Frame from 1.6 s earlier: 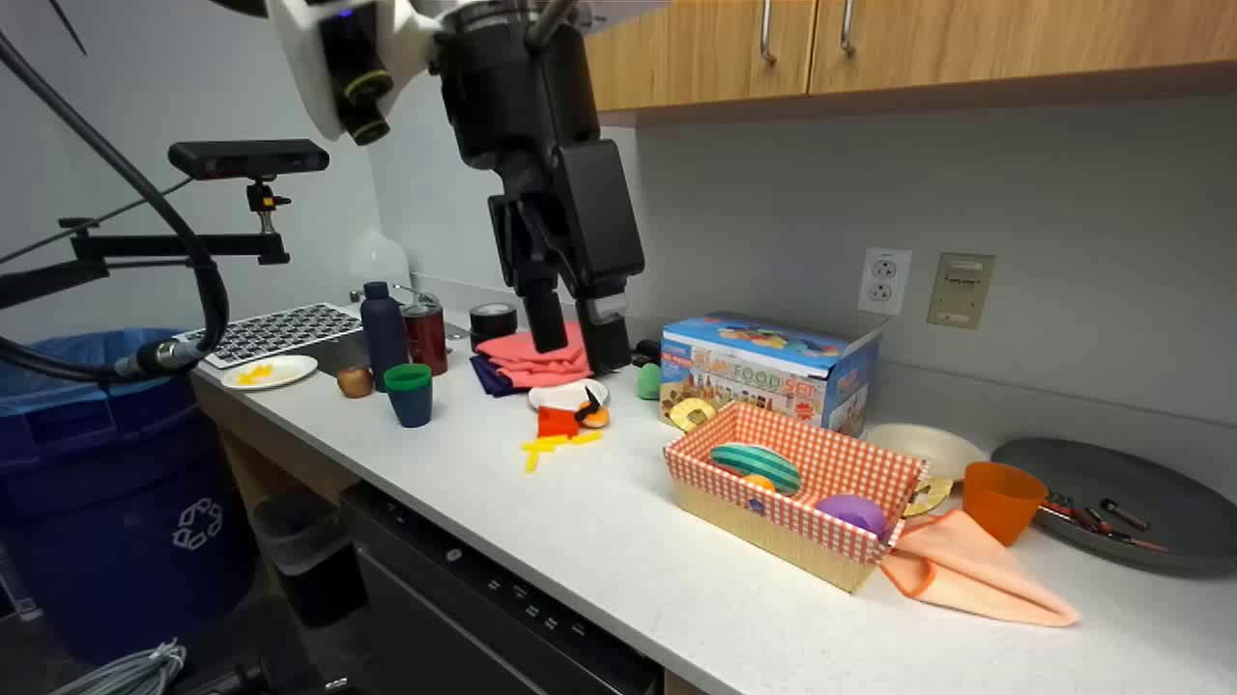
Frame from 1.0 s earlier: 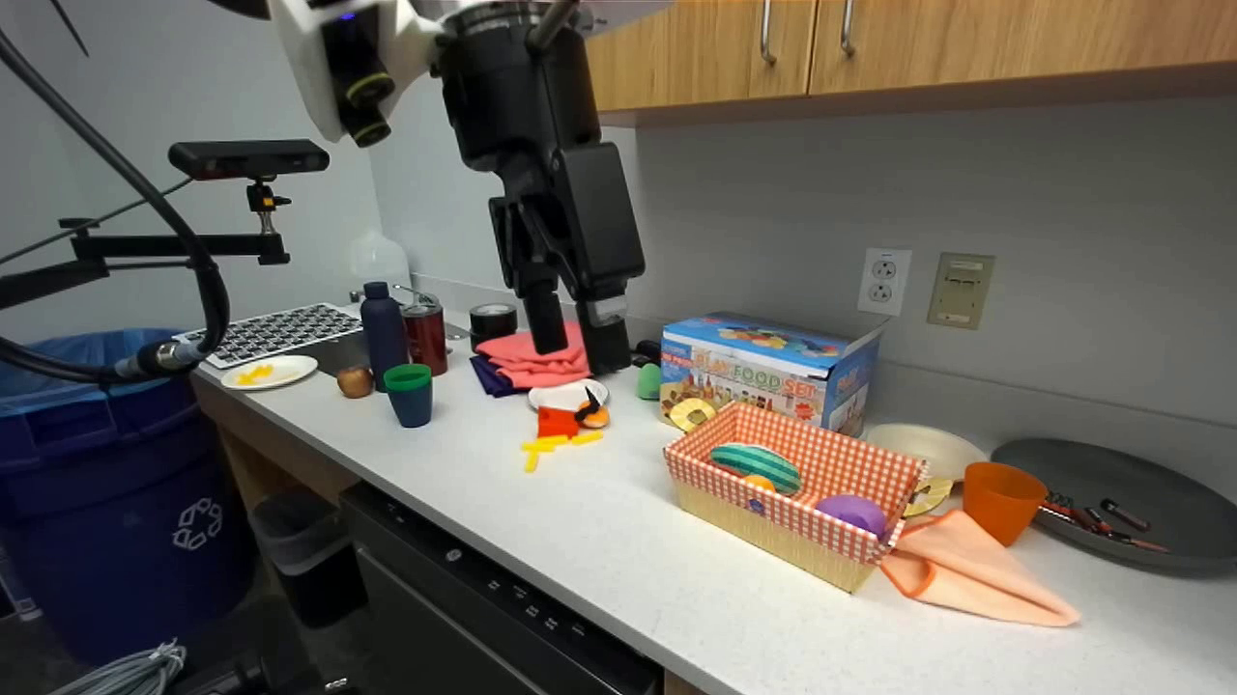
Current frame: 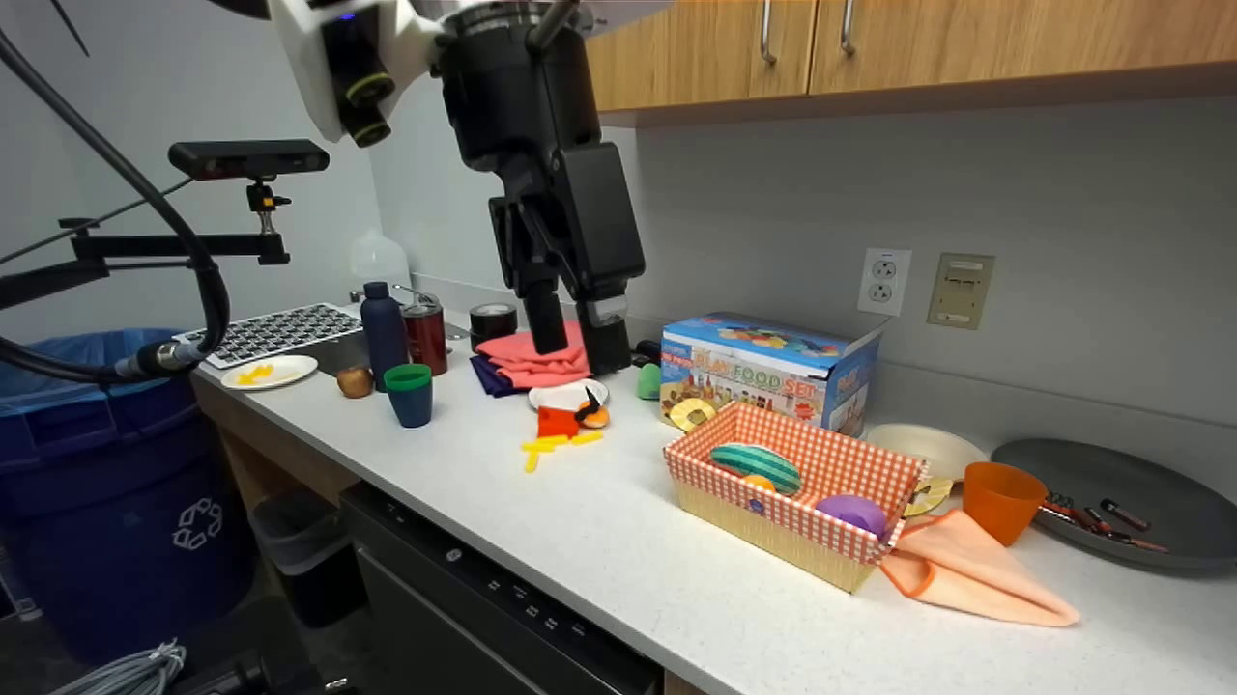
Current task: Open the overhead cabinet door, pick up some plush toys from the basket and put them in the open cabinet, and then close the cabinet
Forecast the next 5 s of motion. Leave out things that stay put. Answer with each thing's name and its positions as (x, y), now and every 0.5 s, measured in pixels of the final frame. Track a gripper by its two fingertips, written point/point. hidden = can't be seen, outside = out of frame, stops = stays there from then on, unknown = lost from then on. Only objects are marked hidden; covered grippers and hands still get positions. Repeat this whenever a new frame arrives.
gripper: (611, 368)/(556, 352) (611, 368)/(556, 352) (611, 368)/(556, 352) (611, 368)/(556, 352) (610, 350)/(558, 327) outside/(530, 4) outside outside outside outside outside/(841, 0)

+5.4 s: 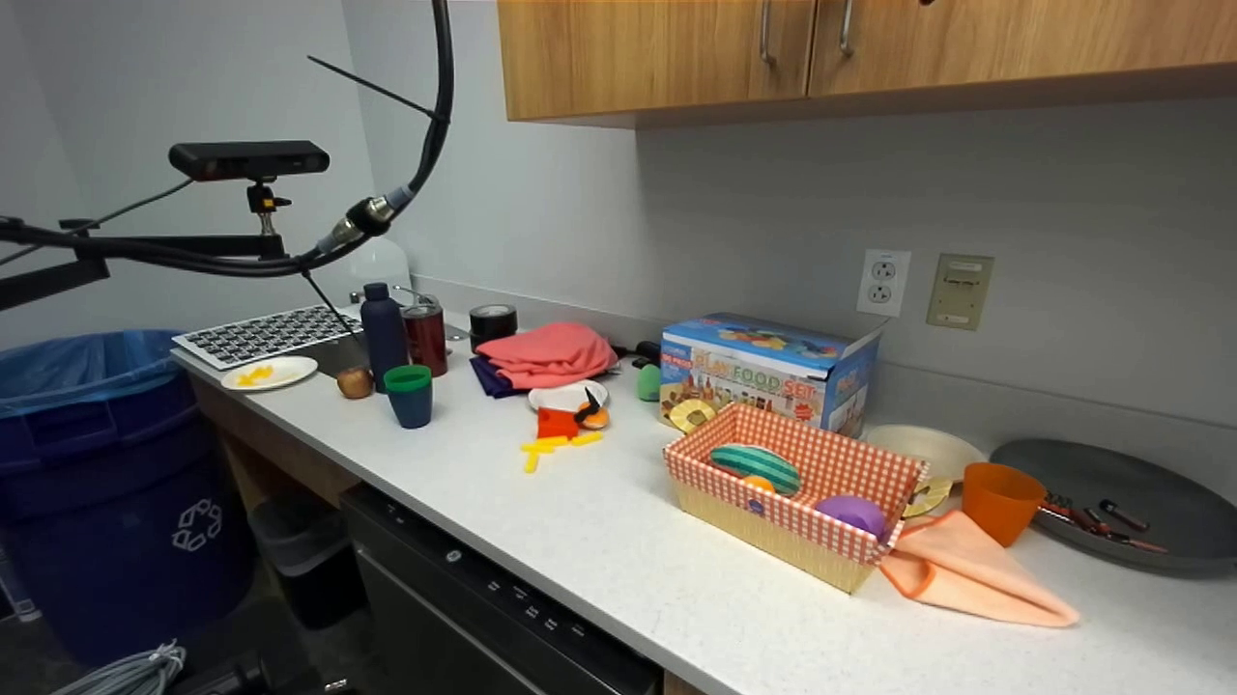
gripper: outside (869, 15)/(807, 17) outside outside outside outside outside outside outside outside outside

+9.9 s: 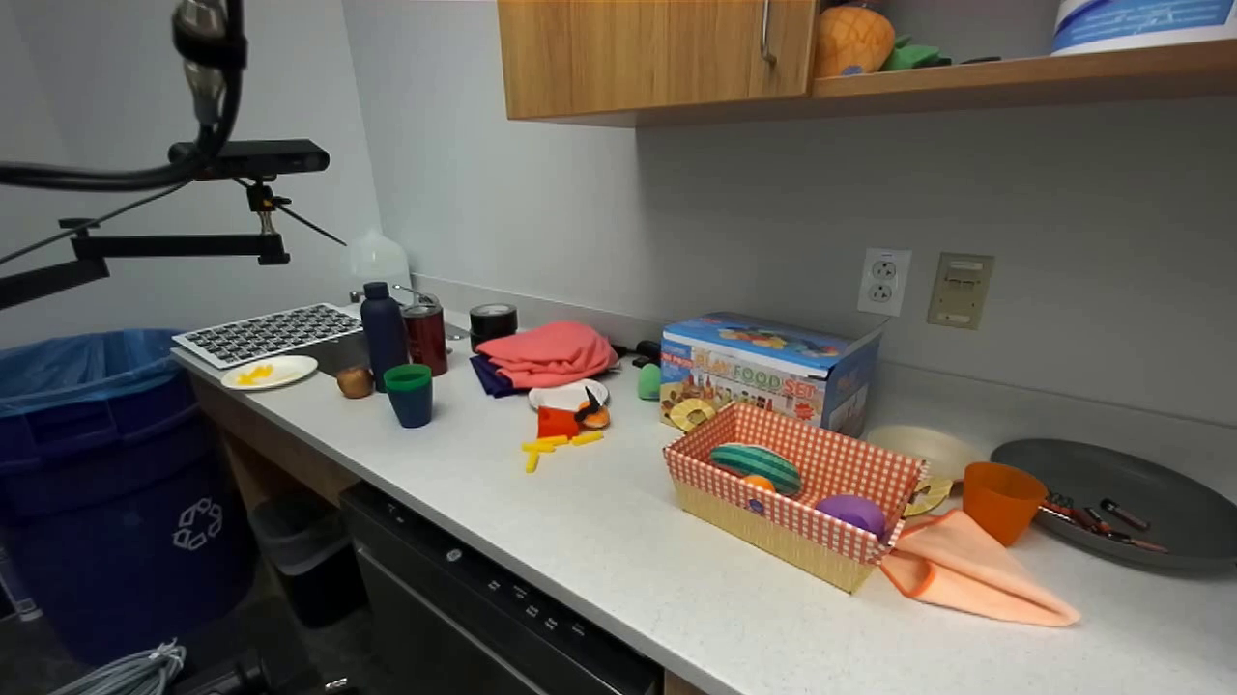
gripper: outside outside outside outside outside outside outside outside/(1062, 48) (1235, 47)/(1035, 77) (1041, 225)/(922, 198) (887, 402)/(813, 350)

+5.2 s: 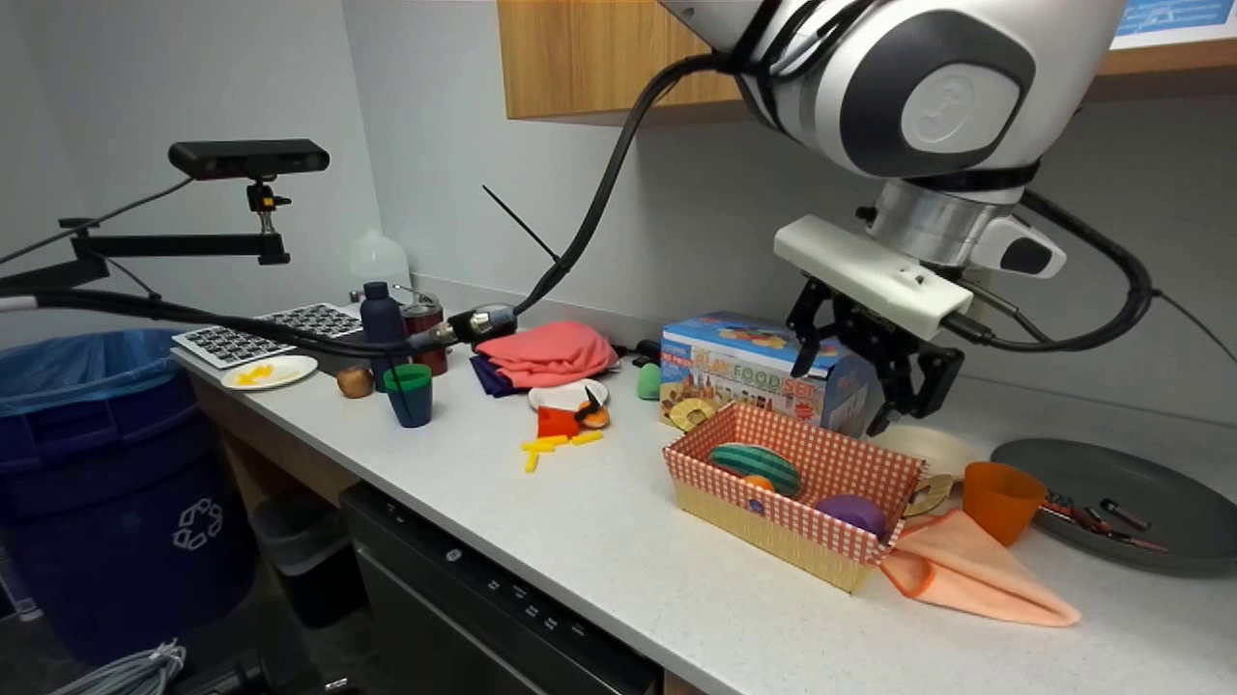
purple plush toy: (848, 521) (848, 521) (848, 521) (850, 522) (853, 524) (848, 526) (845, 528) (846, 529) (845, 529) (830, 522) (824, 449)
gripper: (871, 433)/(801, 380) (869, 445)/(800, 392) (838, 499)/(776, 443) (866, 530)/(803, 472) (893, 536)/(829, 478) (885, 529)/(822, 475) (863, 513)/(796, 467) (895, 545)/(819, 502) (883, 548)/(810, 506) (851, 553)/(795, 520) (843, 514)/(819, 501)

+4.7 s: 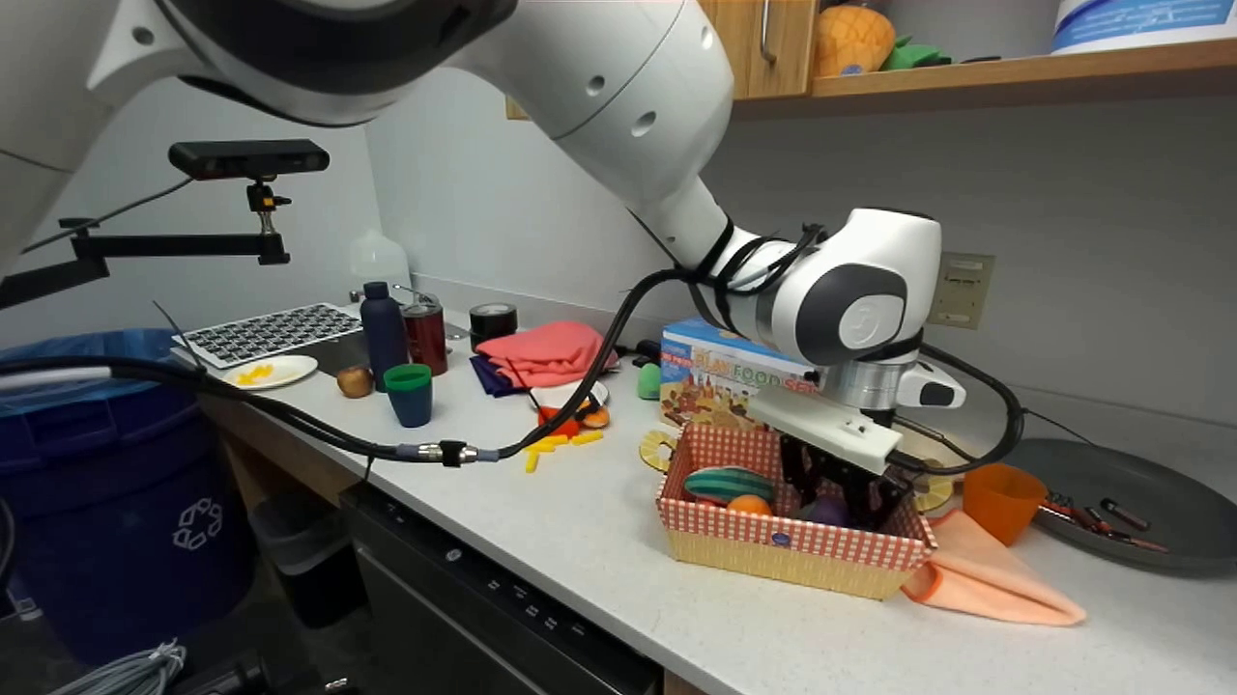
purple plush toy: (825, 517) (823, 390) (821, 263) (818, 192) (857, 136) (926, 46) hidden (1016, 4) (1009, 12) (981, 27) (955, 35)
gripper: (846, 546)/(806, 523) (825, 470)/(807, 461) (827, 309)/(806, 304) (834, 193)/(811, 192) (845, 190)/(821, 189) outside outside outside/(1010, 1) outside outside outside

